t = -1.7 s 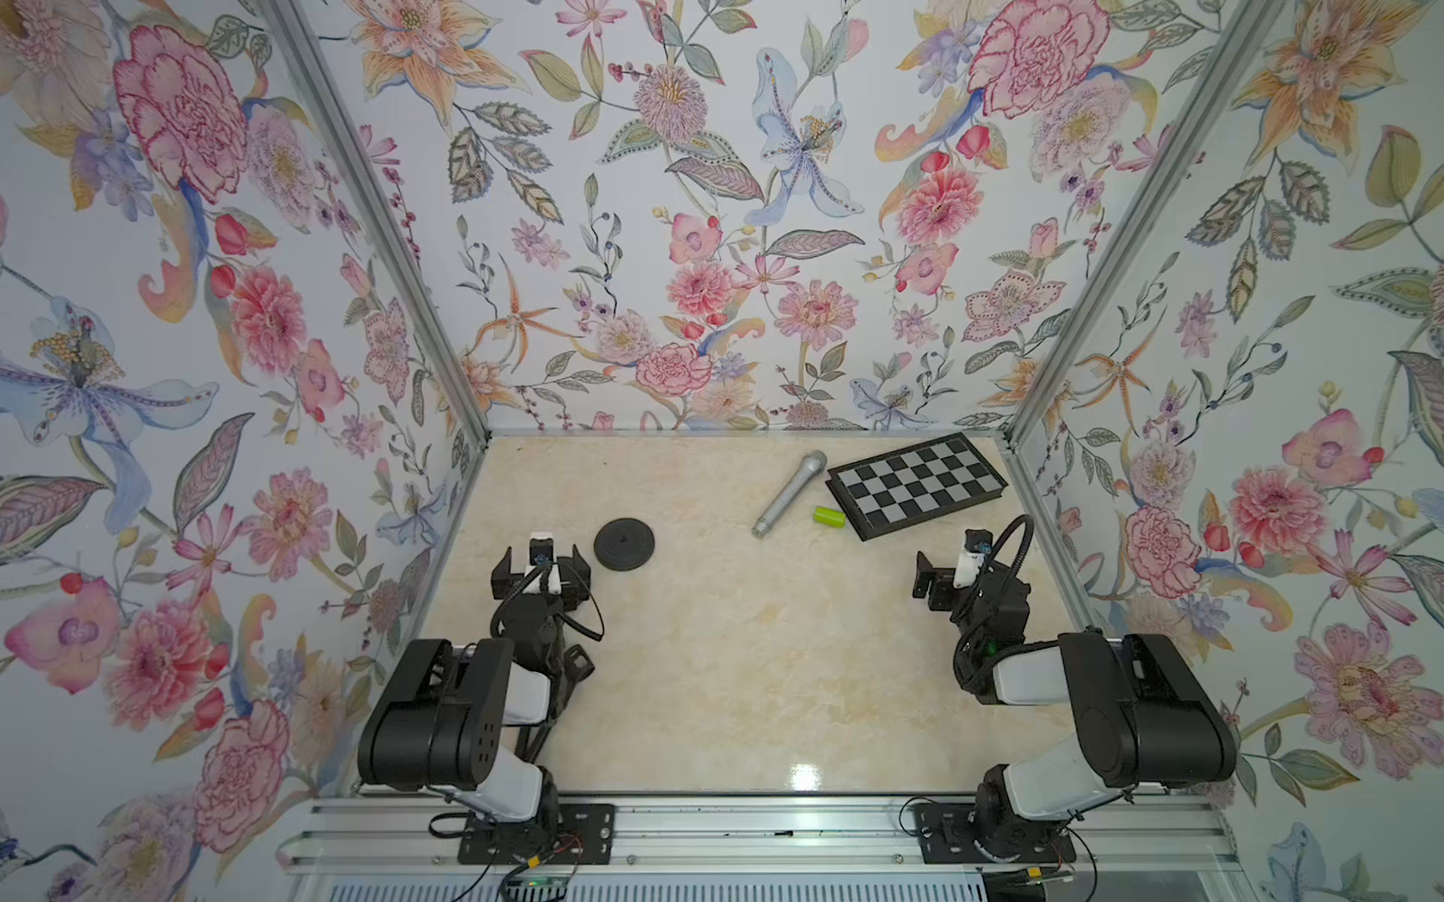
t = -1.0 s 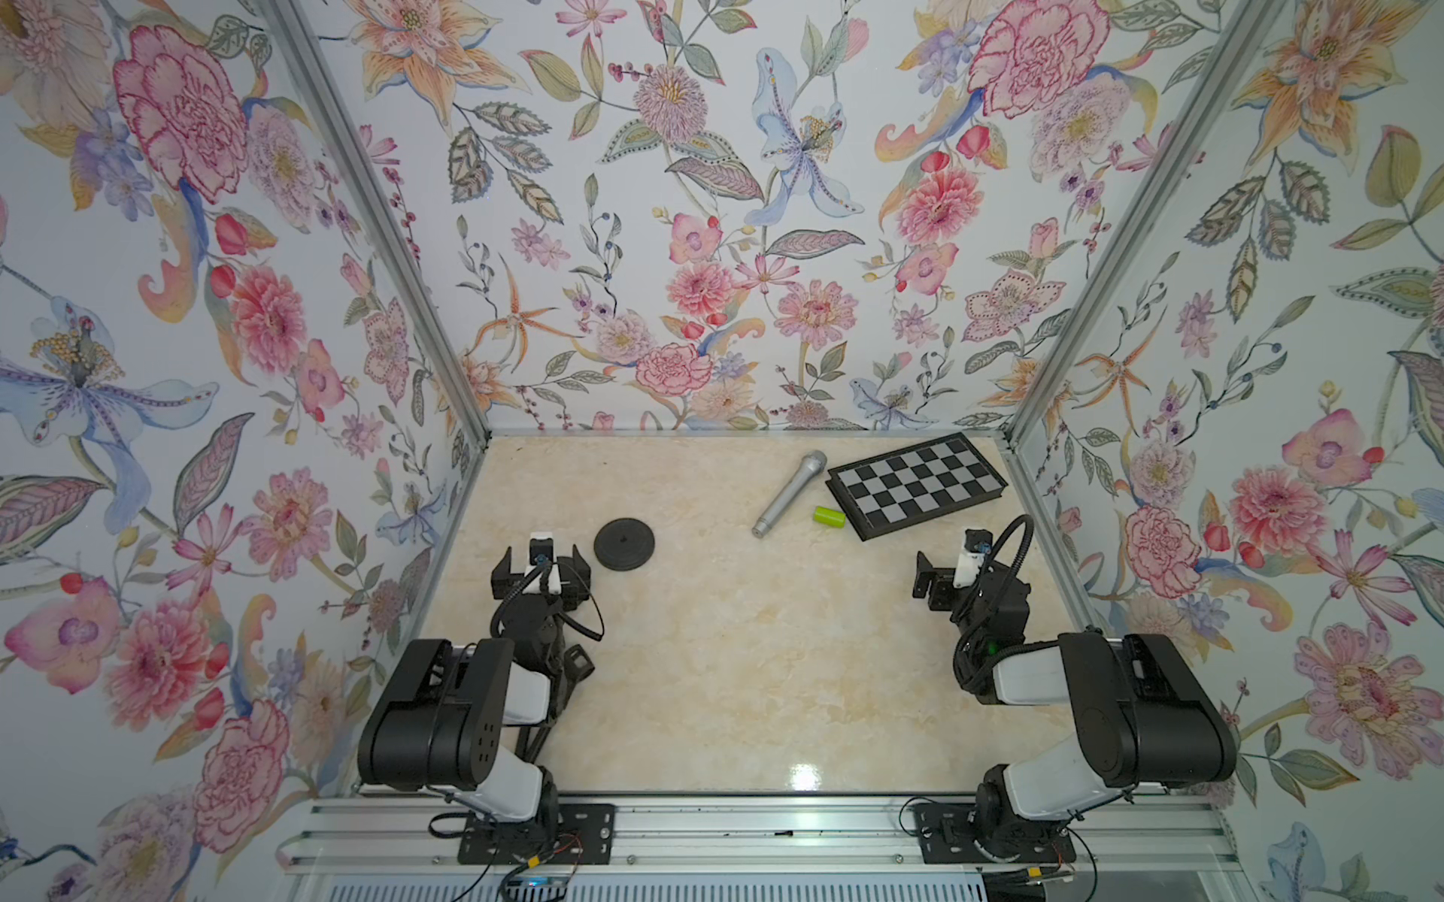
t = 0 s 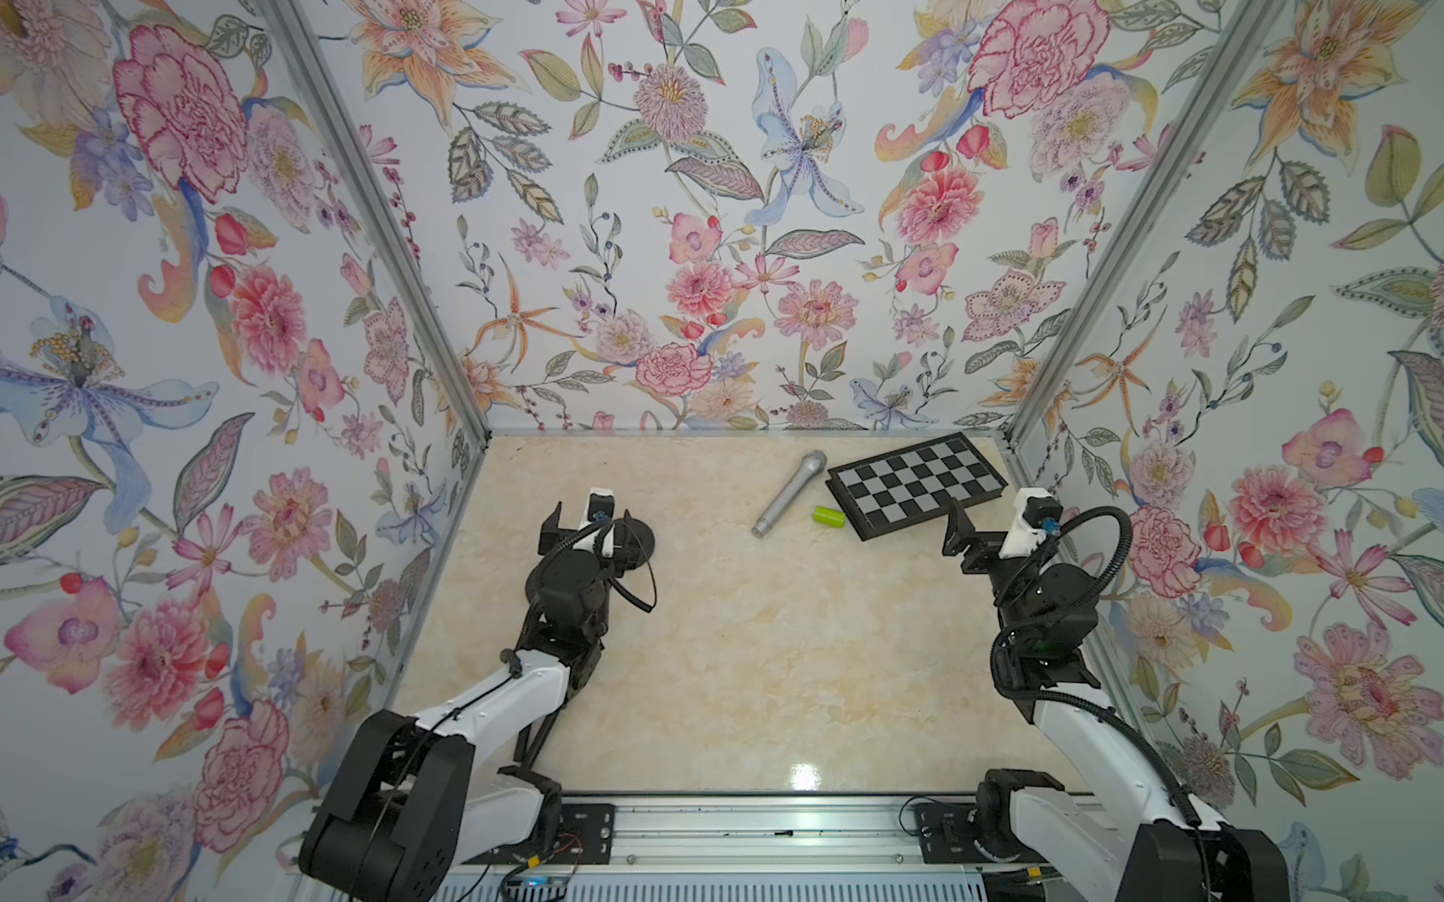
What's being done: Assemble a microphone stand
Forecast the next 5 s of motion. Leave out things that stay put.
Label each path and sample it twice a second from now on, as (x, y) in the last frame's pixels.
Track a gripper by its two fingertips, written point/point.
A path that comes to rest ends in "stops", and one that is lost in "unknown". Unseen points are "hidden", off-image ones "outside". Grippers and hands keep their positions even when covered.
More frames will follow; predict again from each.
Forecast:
round black stand base: (625, 543) (625, 543) (625, 543) (625, 543) (625, 543) (625, 543) (710, 583) (778, 620) (790, 627) stops
robot's left gripper: (563, 504)/(625, 511) (567, 481)/(629, 482) (635, 491)/(684, 497) (628, 513)/(676, 516) (622, 531)/(670, 532) (629, 538)/(676, 540) (714, 573)/(757, 586) (797, 621)/(831, 645) (722, 530)/(768, 546) (590, 621)/(645, 621) (544, 677)/(595, 669)
robot's right gripper: (955, 500)/(1019, 500) (893, 491)/(943, 499) (816, 515)/(865, 514) (816, 510)/(867, 509) (815, 512)/(867, 513) (815, 511)/(866, 516) (828, 512)/(879, 522) (895, 560)/(946, 581) (836, 595)/(883, 597) (810, 582)/(856, 578) (812, 576)/(861, 572)

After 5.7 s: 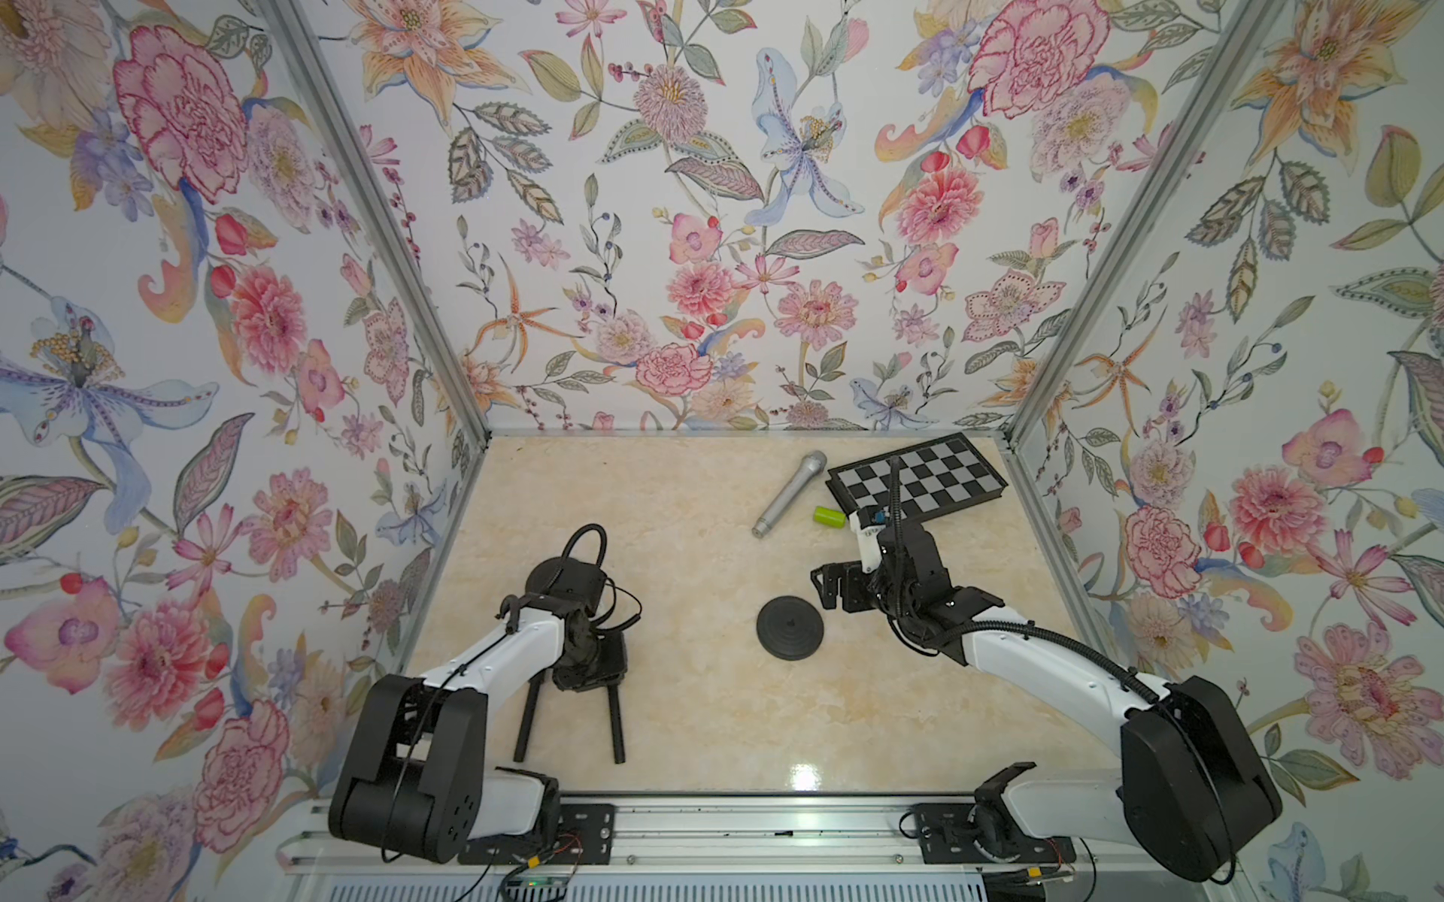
black pole with microphone clip: (614, 690) (688, 605) (756, 537) (789, 542) (792, 544) (781, 547) (787, 544) (801, 536) stops
robot's left gripper: (609, 680)/(624, 675) (683, 607)/(695, 606) (760, 510)/(769, 513) (799, 533)/(806, 542) (797, 533)/(804, 542) (788, 538)/(797, 548) (784, 536)/(795, 550) (781, 529)/(801, 560) (791, 549)/(806, 572) (806, 547)/(819, 571) (807, 555)/(818, 573)
robot's right gripper: (813, 574)/(862, 568) (817, 565)/(867, 560) (809, 536)/(832, 529) (801, 541)/(815, 529) (786, 534)/(797, 526) (775, 532)/(788, 524) (780, 527)/(789, 522) (801, 515)/(808, 513) stops

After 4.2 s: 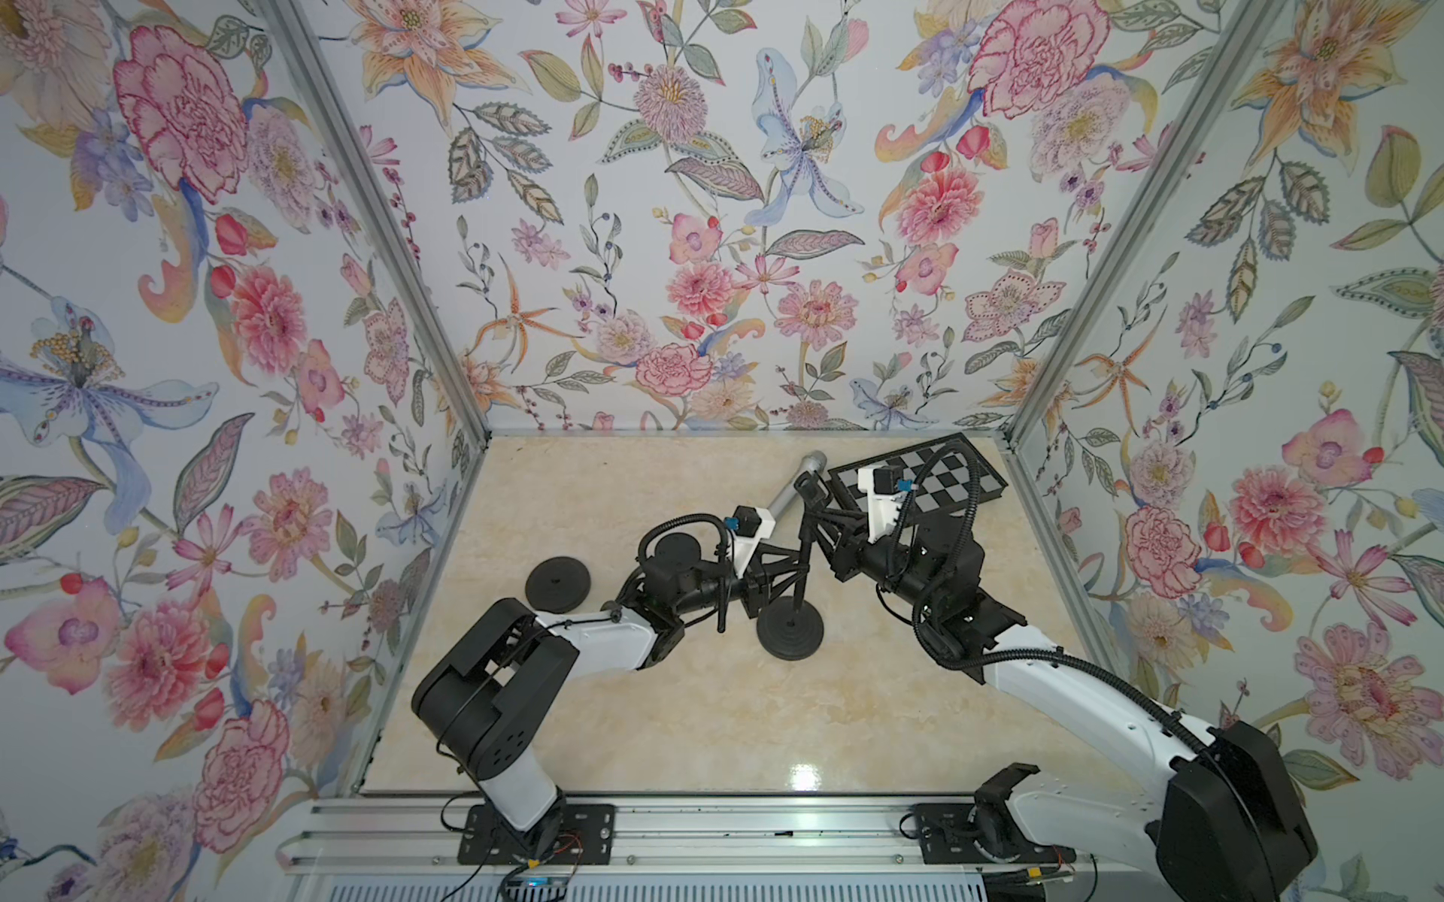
black pole with microphone clip: (805, 534) (807, 536) (807, 537) (800, 539) (794, 541) (792, 552) (797, 577) (803, 593) (802, 587) stops
robot's left gripper: (802, 555)/(809, 567) (806, 547)/(819, 570) (810, 559)/(815, 568) (807, 559)/(810, 564) (797, 561)/(801, 567) (791, 566)/(795, 573) (787, 578)/(798, 596) (793, 589)/(802, 605) (804, 596)/(810, 608) stops
robot's right gripper: (806, 514)/(813, 511) (806, 520)/(814, 517) (810, 515)/(817, 512) (802, 531)/(818, 523) (789, 534)/(802, 526) (783, 546)/(794, 538) (784, 579)/(794, 569) (792, 595)/(801, 584) stops

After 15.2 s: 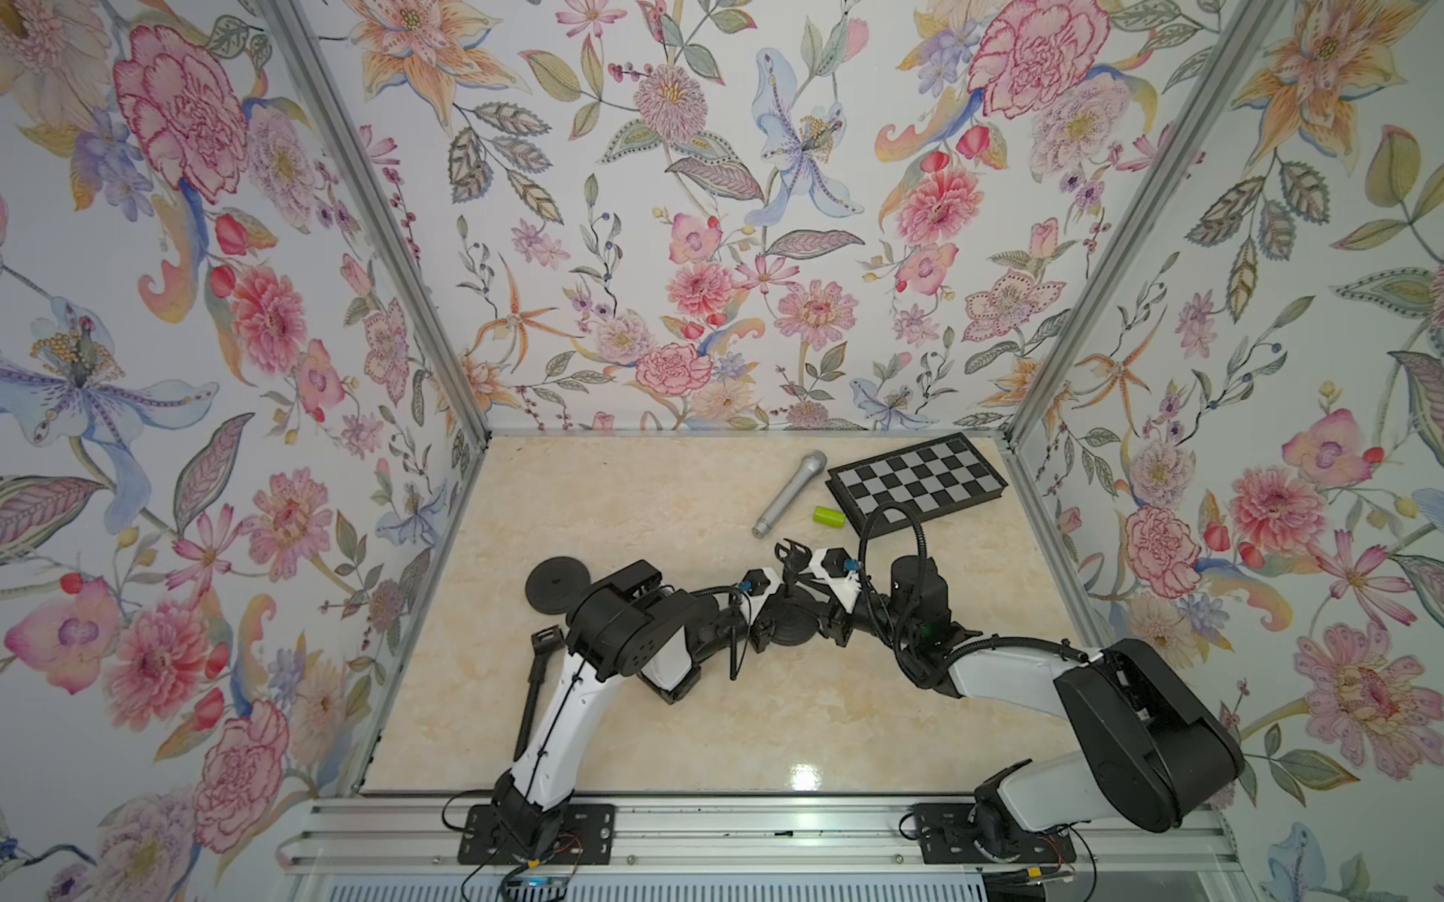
robot's right gripper: (786, 600)/(798, 578) (786, 573)/(795, 551) (788, 568)/(796, 560) (787, 588)/(805, 572) (790, 579)/(797, 555) (796, 573)/(800, 563) (795, 573)/(806, 568) (796, 581)/(812, 566) (789, 571)/(798, 552) (789, 559)/(800, 554) (797, 598)/(824, 582)

